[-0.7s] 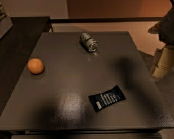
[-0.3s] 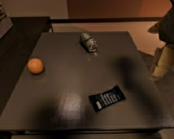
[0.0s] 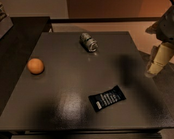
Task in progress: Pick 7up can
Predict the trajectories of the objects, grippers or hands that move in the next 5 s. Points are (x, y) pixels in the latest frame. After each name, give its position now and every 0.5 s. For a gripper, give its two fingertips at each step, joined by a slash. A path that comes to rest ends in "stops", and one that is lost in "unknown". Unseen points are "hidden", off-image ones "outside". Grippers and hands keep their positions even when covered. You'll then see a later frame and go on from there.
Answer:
robot gripper: (148, 75)/(146, 31) (136, 67)/(140, 29) (124, 59)/(134, 28) (112, 54)/(127, 27) (103, 50)/(122, 27) (94, 46)/(118, 27) (87, 43)/(114, 30) (81, 42)/(109, 31) (78, 43)/(106, 33) (78, 47)/(106, 35) (81, 48)/(106, 37)

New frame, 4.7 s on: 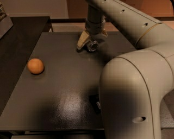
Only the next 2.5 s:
silver and green 7up can: (89, 42) (90, 41) (91, 40) (93, 37) (95, 31) (97, 27)
robot gripper: (79, 48)/(107, 36) (83, 48)/(105, 38) (87, 47)/(103, 39) (90, 45)/(103, 38) (93, 40)/(104, 33) (95, 37)/(105, 29)

